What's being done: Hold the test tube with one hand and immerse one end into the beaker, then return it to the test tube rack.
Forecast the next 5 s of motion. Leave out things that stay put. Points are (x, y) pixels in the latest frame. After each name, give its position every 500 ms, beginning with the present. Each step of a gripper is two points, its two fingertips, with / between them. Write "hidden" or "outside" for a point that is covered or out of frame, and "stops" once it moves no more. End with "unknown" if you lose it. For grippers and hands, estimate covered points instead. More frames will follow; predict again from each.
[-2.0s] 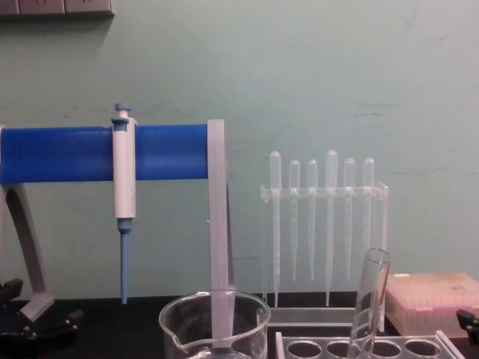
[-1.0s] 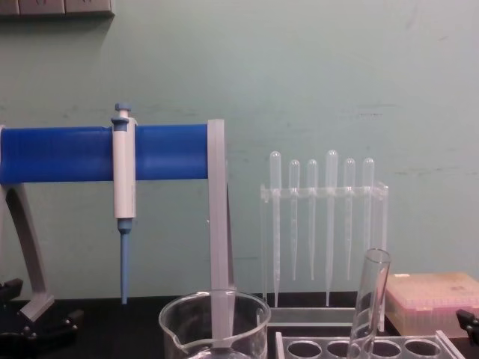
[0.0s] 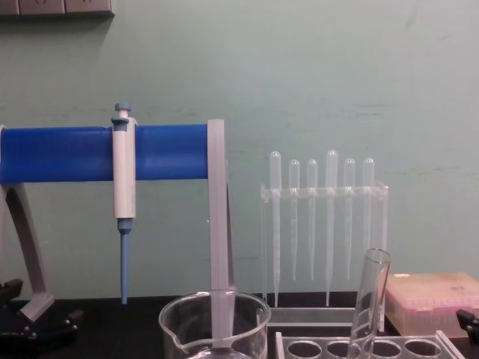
robot's right gripper: (466, 319)/outside (466, 319)/outside (468, 309)/outside outside outside (439, 335)/(452, 280) (396, 345)/(408, 285) (357, 329)/(376, 273) (350, 330)/(369, 277) (354, 315)/(365, 286) (361, 306)/(366, 292)

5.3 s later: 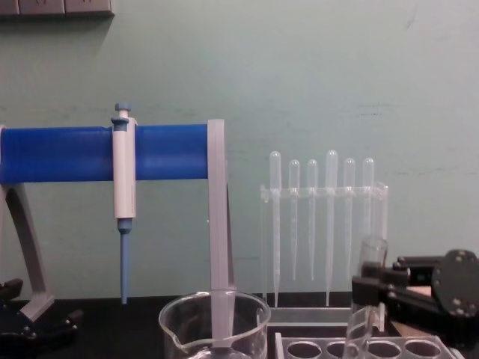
glass test tube: (362, 316) (354, 262) (338, 211) (285, 183) (250, 178) (247, 175) stops
robot's right gripper: (359, 293)/(364, 280) (351, 227)/(356, 216) (338, 146)/(344, 141) (272, 112)/(279, 109) (237, 116)/(246, 113) (240, 112)/(249, 109) stops

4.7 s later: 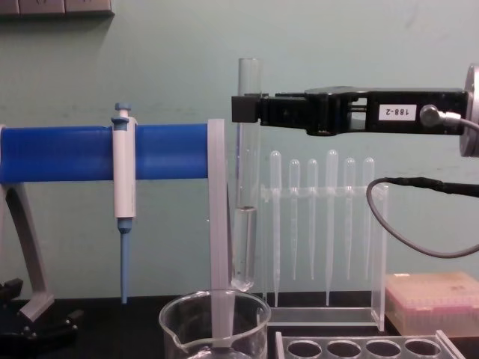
glass test tube: (247, 175) (247, 175) (247, 175) (247, 175) (247, 175) (244, 183) (234, 221) (226, 268) (226, 300) (228, 311) (231, 316)
robot's right gripper: (240, 112)/(249, 109) (240, 112)/(249, 109) (240, 112)/(249, 109) (240, 112)/(249, 109) (240, 112)/(249, 109) (234, 116)/(243, 112) (222, 151)/(231, 145) (214, 213)/(224, 206) (213, 260)/(223, 251) (218, 272)/(227, 261) (219, 278)/(229, 267)

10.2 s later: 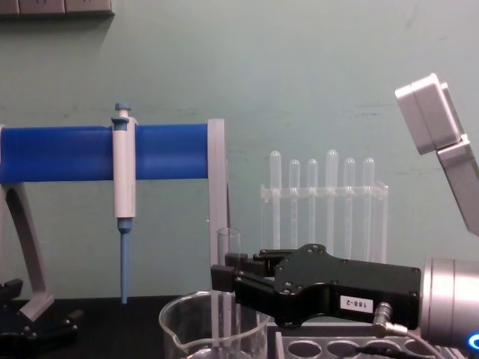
glass test tube: (230, 315) (230, 315) (244, 258) (258, 201) (283, 176) (325, 198) (367, 221) (372, 244) (367, 268) (370, 283) (368, 303)
robot's right gripper: (218, 277)/(228, 267) (218, 277)/(228, 267) (224, 249)/(233, 240) (235, 164)/(245, 158) (295, 89)/(302, 85) (355, 121)/(360, 114) (377, 160)/(381, 151) (371, 193)/(375, 182) (366, 217)/(371, 206) (368, 235)/(373, 224) (366, 268)/(371, 255)

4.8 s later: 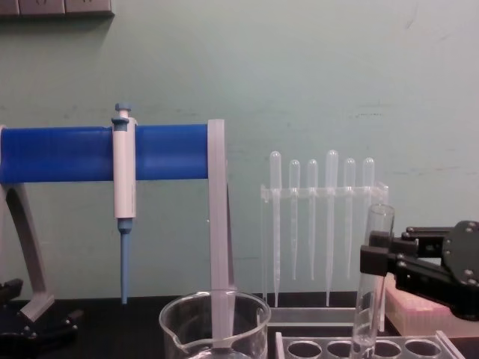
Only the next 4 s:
glass test tube: (369, 298) (366, 312) (364, 316) (368, 325) stops
robot's right gripper: (367, 260)/(371, 248) (364, 281)/(369, 267) (362, 293)/(367, 279) (359, 295)/(367, 274) (353, 289)/(371, 244) (387, 179)/(415, 156) (440, 218)/outside (444, 247)/outside (446, 245)/outside

